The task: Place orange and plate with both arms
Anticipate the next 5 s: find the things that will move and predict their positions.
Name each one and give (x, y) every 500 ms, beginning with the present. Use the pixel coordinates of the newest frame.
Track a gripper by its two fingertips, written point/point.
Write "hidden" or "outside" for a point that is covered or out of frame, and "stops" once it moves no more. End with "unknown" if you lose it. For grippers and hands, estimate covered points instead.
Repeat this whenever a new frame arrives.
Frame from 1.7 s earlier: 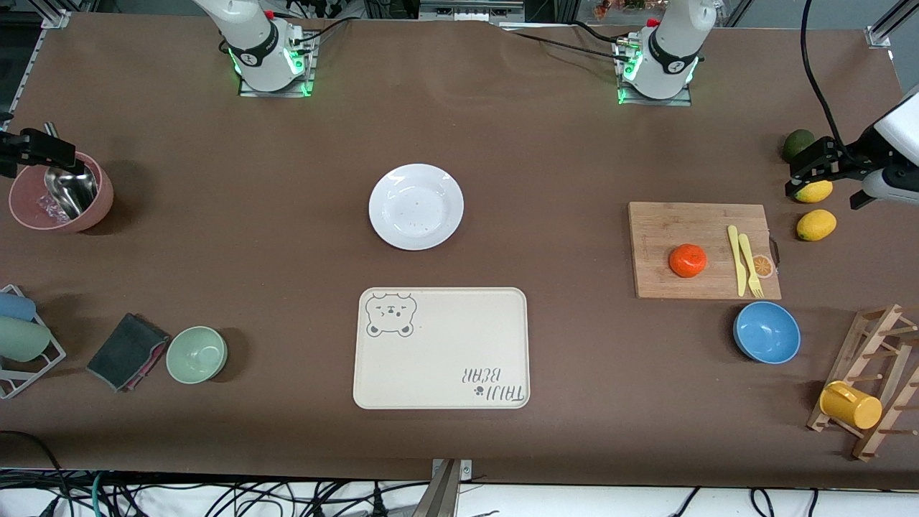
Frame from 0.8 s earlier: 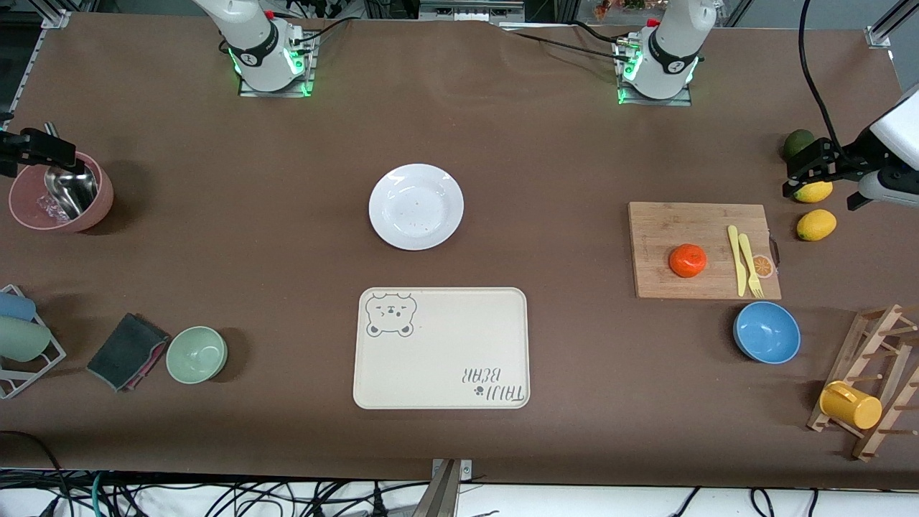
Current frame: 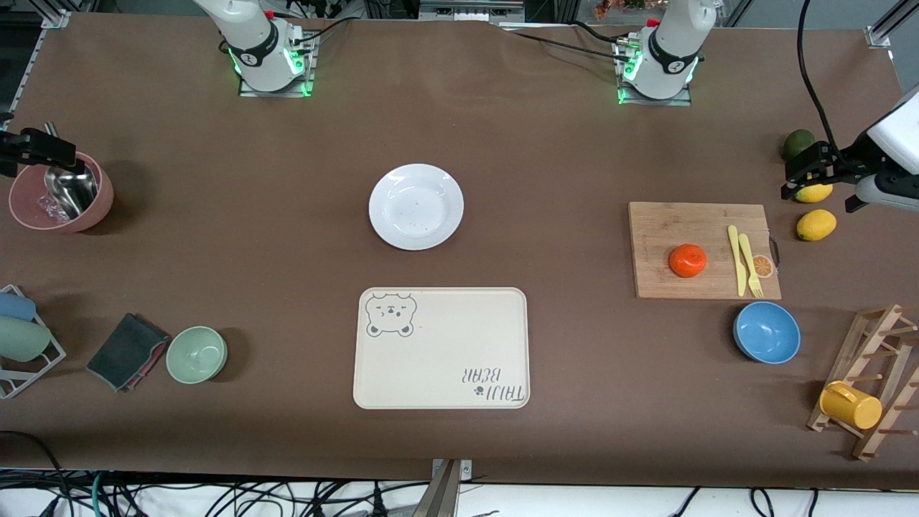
orange: (688, 260) (688, 260) (688, 260) (688, 260) (688, 260) (688, 260) (688, 260) (688, 260) (688, 260) (688, 260) (668, 261)
robot's left gripper: (785, 194)/(843, 207) (784, 196)/(843, 209) (783, 197)/(842, 210) (783, 198)/(842, 211) (783, 199)/(841, 211) (782, 200)/(840, 212) (771, 207)/(827, 219) (710, 257)/(755, 267) (682, 261)/(722, 270) (670, 254)/(707, 261) (667, 259)/(696, 266)

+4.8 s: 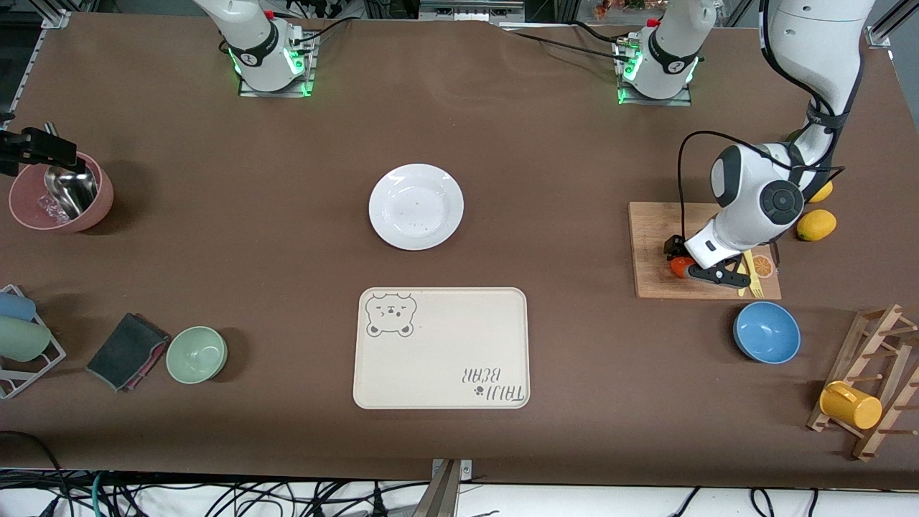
orange: (688, 260) (632, 264) (542, 240) (423, 193) (412, 202) stops
robot's left gripper: (668, 257)/(700, 263) (654, 266)/(683, 272) (509, 231)/(538, 234) (403, 187)/(432, 189) (395, 198)/(426, 198) (425, 217)/(465, 211) (577, 265)/(622, 260) (686, 278)/(732, 281) (779, 269)/(829, 273) (778, 205)/(837, 215) (781, 179)/(839, 188)
robot's right gripper: (20, 170)/(81, 168) (20, 170)/(81, 168) (19, 170)/(80, 168) (18, 170)/(79, 167) (10, 165)/(70, 164) (13, 166)/(72, 165) (33, 172)/(90, 169) (95, 199)/(144, 193) (171, 231)/(212, 223) (273, 238)/(305, 232) (337, 235)/(361, 226)

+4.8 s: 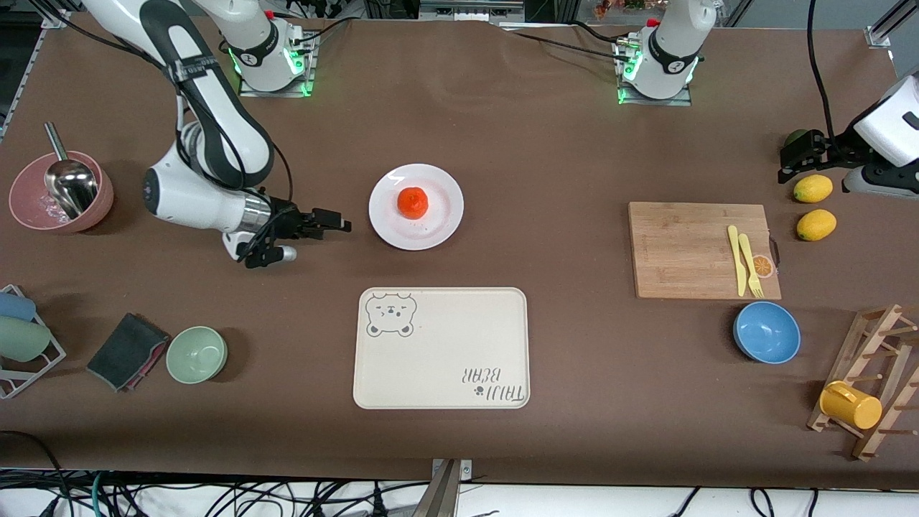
orange: (412, 203) (412, 203) (412, 203) (412, 203) (414, 205) (420, 214) (428, 261) (423, 324) (427, 334) (432, 339) (432, 343)
white plate: (416, 207) (416, 207) (416, 207) (417, 207) (418, 209) (420, 215) (425, 260) (420, 320) (423, 330) (427, 336) (427, 337)
robot's left gripper: (782, 179)/(840, 187) (781, 180)/(840, 189) (776, 183)/(835, 193) (773, 188)/(831, 197) (774, 191)/(832, 200) (772, 195)/(829, 204) stops
robot's right gripper: (324, 235)/(349, 227) (356, 229)/(378, 220) (368, 222)/(384, 215) (373, 218)/(384, 213) (381, 216)/(383, 215) (383, 217)/(385, 217) (384, 261)/(385, 261) (378, 319)/(379, 319) (383, 334)/(384, 334) (383, 333)/(387, 334) (339, 315)/(355, 311)

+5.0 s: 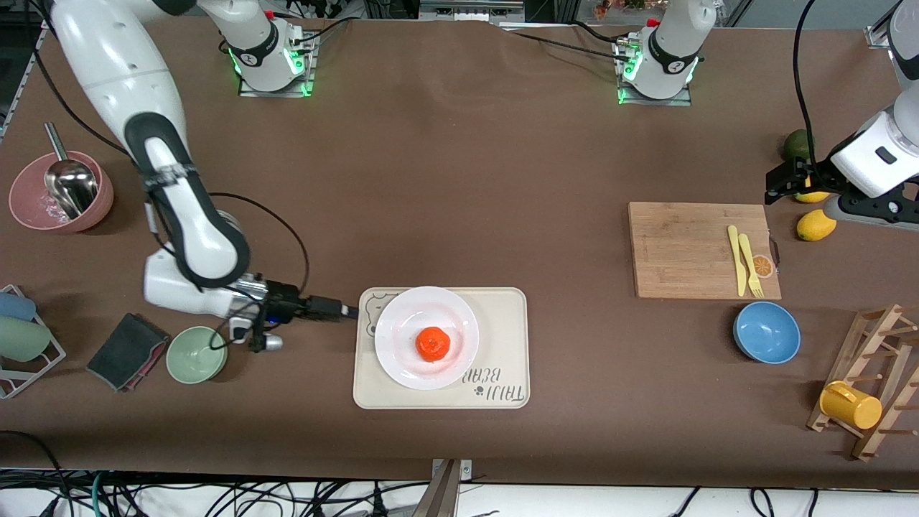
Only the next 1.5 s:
robot's right gripper: (342, 316)/(357, 313) (220, 250)/(250, 238) (120, 190)/(170, 182) (98, 188)/(152, 180)

